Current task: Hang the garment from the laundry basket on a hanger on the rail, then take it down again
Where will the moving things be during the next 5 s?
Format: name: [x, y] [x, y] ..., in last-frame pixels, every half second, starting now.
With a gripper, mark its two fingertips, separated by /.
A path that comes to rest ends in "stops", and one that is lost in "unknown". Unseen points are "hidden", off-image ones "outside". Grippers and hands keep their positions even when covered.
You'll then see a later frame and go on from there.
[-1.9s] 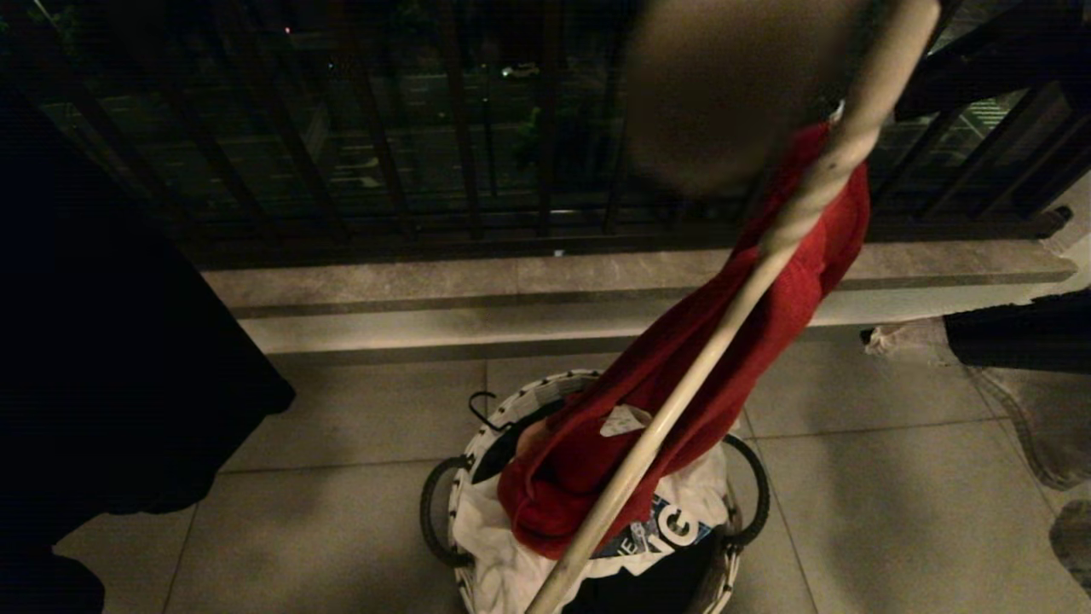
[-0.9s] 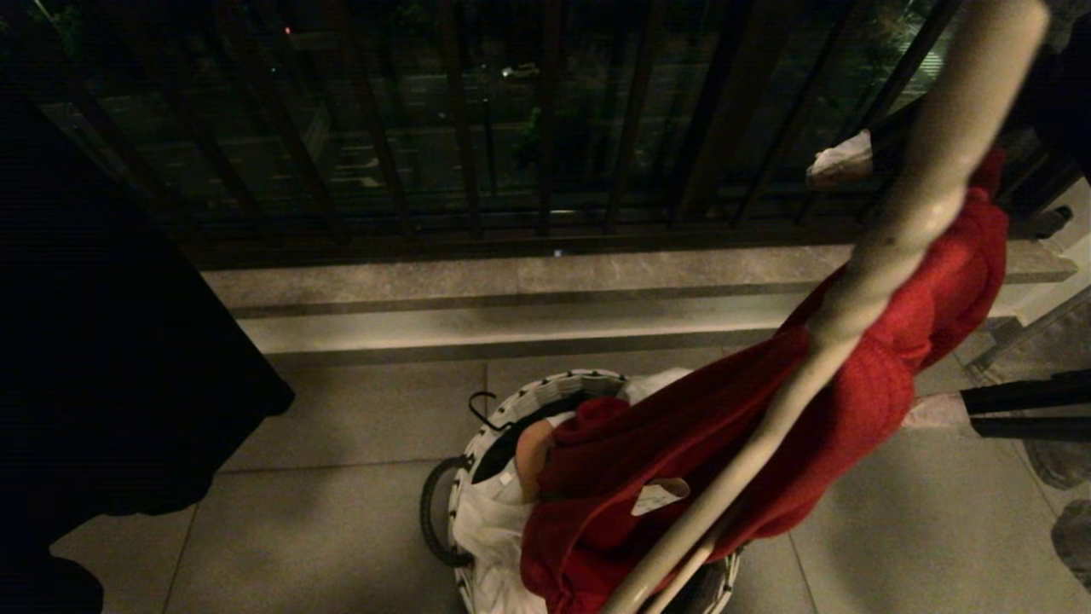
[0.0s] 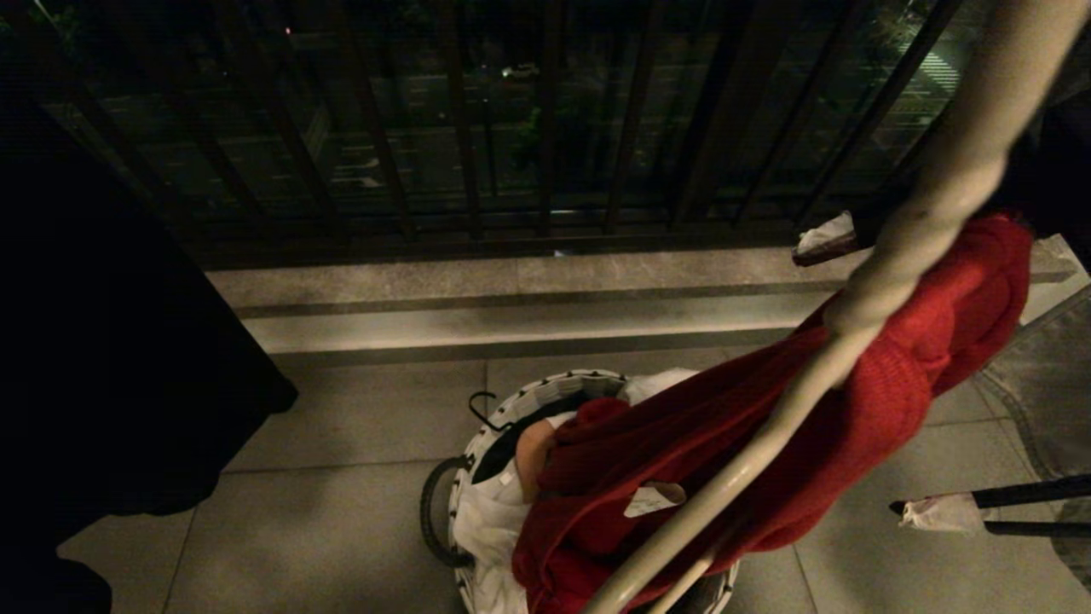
red T-shirt: [771, 440] [782, 435] [805, 457] [835, 481] [834, 480] [832, 478] [835, 478] [833, 461] [793, 341] [789, 274] [795, 229]
white wire hanger: [818, 401] [845, 411] [861, 435] [815, 443] [803, 446] [811, 453] [818, 460] [796, 433] [716, 281] [699, 171] [710, 90]
robot's left gripper: outside outside outside outside outside [422, 584]/outside [326, 445]/outside [162, 324]/[139, 472] [91, 255]/[93, 257] [69, 238]/[72, 239] [259, 337]/[264, 337]
robot's right gripper: [936, 528]/[818, 258] [940, 561]/[809, 277] [899, 492]/[831, 349] [877, 431]/[866, 408] [890, 425]/[879, 403] [903, 426]/[892, 404] [923, 430]/[913, 408] [934, 400]/[925, 380] [833, 265]/[831, 249] [805, 147]/[806, 134] [835, 83]/[838, 72]

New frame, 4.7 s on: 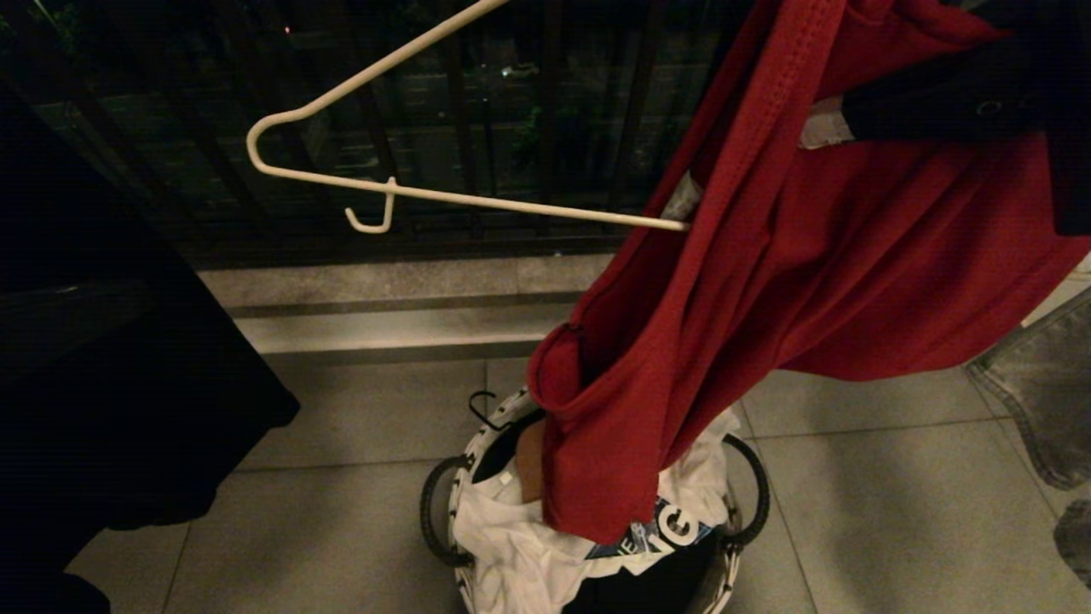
red T-shirt: [788, 242] [801, 216] [798, 202] [795, 215] [799, 234] [804, 253] [810, 273] [810, 281] [810, 289] [796, 290] [780, 287]
white wire hanger: [690, 119] [727, 63] [736, 36] [720, 37] [692, 63] [661, 96] [631, 128] [631, 128] [631, 128] [626, 123] [631, 113]
robot's left gripper: [130, 285]/[134, 287] [352, 378]/[357, 378] [447, 350]/[452, 350] [448, 348]/[508, 340] [446, 348]/[546, 332] [452, 352]/[561, 334] [449, 356]/[563, 338] [462, 376]/[577, 370] [460, 380]/[572, 376] [478, 372]/[527, 368] [441, 306]/[445, 305]
robot's right gripper: [811, 112]/[814, 101] [858, 36]/[862, 27] outside outside [778, 71]/[781, 63] [813, 77]/[813, 68] [822, 119]/[820, 108] [831, 104]/[827, 92] [873, 85]/[865, 73] [886, 108]/[877, 94] [934, 130]/[924, 116]

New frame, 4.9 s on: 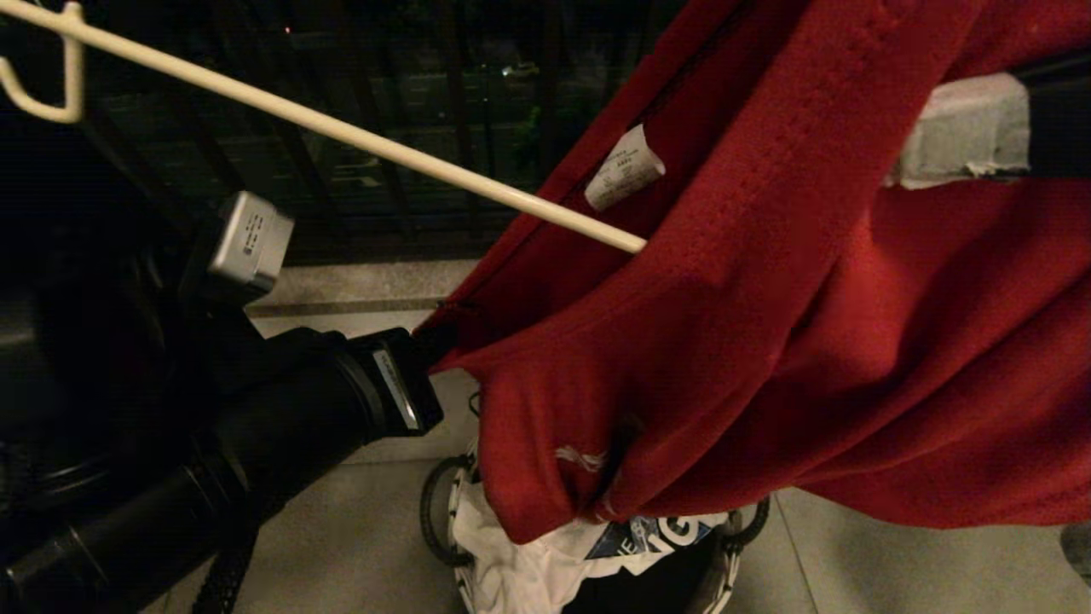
red T-shirt: [784, 290] [768, 277] [756, 273] [730, 276] [709, 294] [680, 335] [641, 352] [582, 330] [533, 309] [537, 298] [542, 294]
white wire hanger: [622, 119] [654, 95] [661, 112] [684, 150] [715, 199] [722, 269] [688, 312] [648, 298] [612, 282] [597, 253] [604, 255]
robot's left gripper: [462, 328]/[466, 327] [408, 272]/[411, 270] [386, 247]/[389, 245] [337, 195]/[340, 193] [307, 171]/[309, 169] [290, 160]/[293, 158] [271, 133]/[274, 130] [251, 131]/[254, 129] [194, 40]/[198, 37] [192, 100]/[198, 99] [214, 72]/[220, 71]
robot's right gripper: [926, 112]/[915, 98] [924, 124]/[919, 112] [881, 173]/[879, 161] [871, 213]/[871, 201] [863, 266]/[863, 253] [844, 342]/[844, 329] [770, 391]/[771, 378] [711, 338]/[714, 328] [690, 311]/[693, 302] [696, 272]/[700, 264] [706, 274]/[710, 266]

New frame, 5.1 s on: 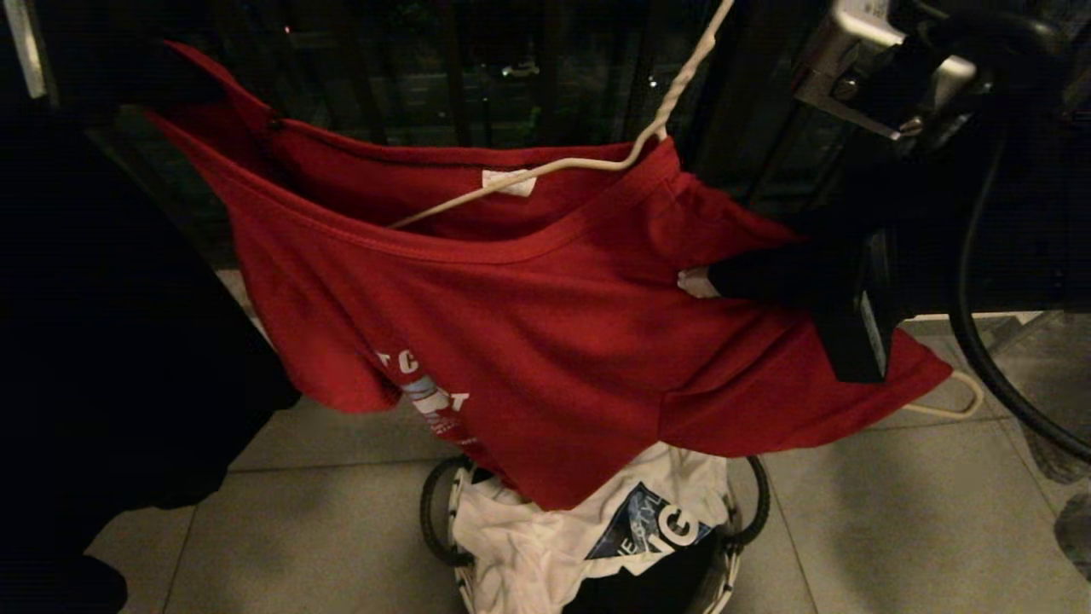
red T-shirt: [542, 293] [555, 278] [562, 257] [556, 240] [531, 228] [503, 224] [486, 226] [499, 234] [532, 244] [560, 261] [590, 252]
white wire hanger: [605, 256] [572, 237] [581, 209] [577, 176] [547, 154] [509, 150] [491, 157] [513, 174] [544, 183] [577, 204] [609, 211]
robot's left gripper: [224, 70]/[230, 69] [298, 37]/[304, 36] outside outside outside outside outside outside outside [508, 50]/[788, 151] [411, 84]/[672, 194]
robot's right gripper: [700, 277]/[703, 268] [657, 257]/[661, 249] [650, 255]/[654, 247] [659, 227]/[663, 220] [606, 215]/[610, 210] [580, 201]/[584, 197] [587, 200]/[591, 196] [616, 222]/[620, 219] [616, 202]/[619, 199] [611, 225]/[614, 221] [629, 243]/[633, 239]

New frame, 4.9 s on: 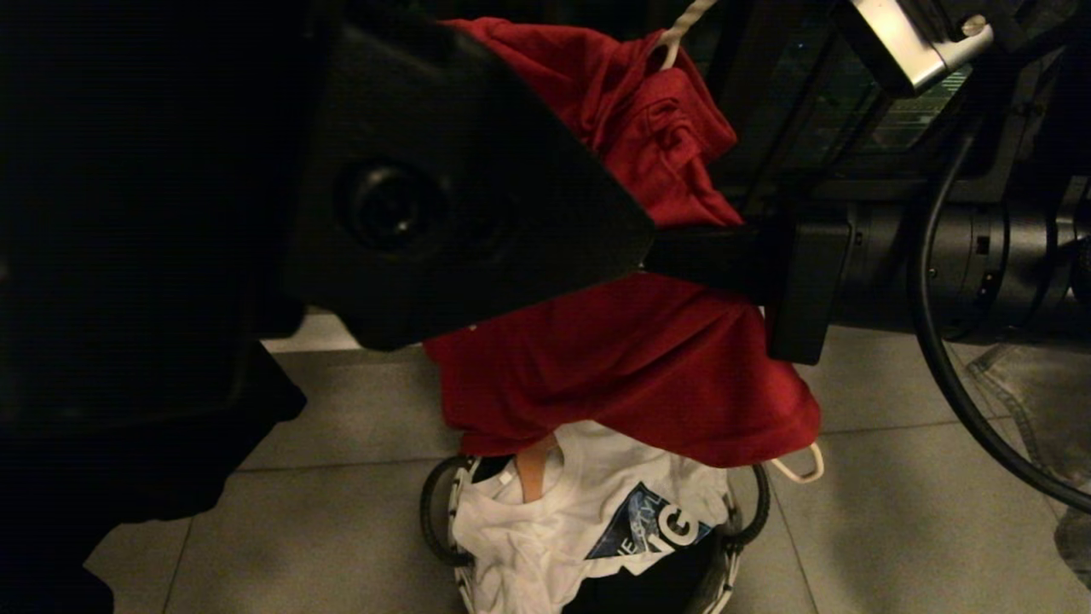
red T-shirt: [588, 256] [596, 241] [644, 218] [736, 206] [818, 201] [847, 207] [860, 208] [858, 210] [861, 219] [863, 227] [873, 237]
white wire hanger: [605, 213] [620, 203] [668, 171] [774, 142] [861, 128] [918, 121] [936, 112] [939, 109] [947, 101] [956, 92] [963, 86]
robot's left gripper: [439, 102]/[700, 226] [304, 74]/[404, 115] [197, 122]/[202, 122] [64, 138]/[68, 136] [85, 160]/[90, 159] [82, 190]/[87, 190] [74, 226]/[80, 227] [76, 228]/[82, 228] [66, 185]/[72, 185] [106, 223]/[112, 223] [98, 210]/[105, 210]
robot's right gripper: [622, 245]/[626, 241] [641, 238]/[644, 235] [693, 177]/[697, 175] [798, 119]/[803, 118] [910, 93]/[914, 93] [1044, 91]/[1047, 91] [1084, 72]/[1087, 72] [1085, 71]/[1088, 71] outside outside outside

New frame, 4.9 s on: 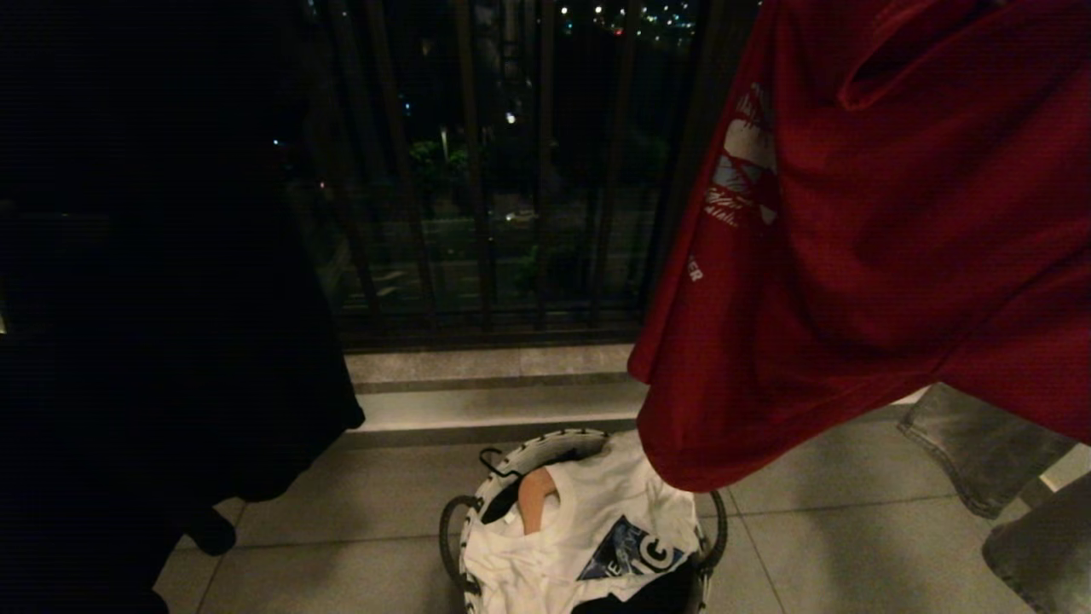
red T-shirt: [873, 235] [873, 245] [862, 259] [870, 261] [873, 289] [876, 316] [878, 345] [870, 384] [873, 385] [876, 367] [878, 333]
white wire hanger: [963, 85] [963, 88] [956, 106] [963, 115] [956, 179] [950, 243] [946, 298] [938, 367] [938, 367] [938, 332] [929, 276]
robot's left gripper: [99, 215]/[105, 215] [105, 219]/[111, 220] [122, 232]/[128, 233] stops
robot's right gripper: outside outside outside outside outside outside outside outside outside outside [1013, 267]/[1020, 265]

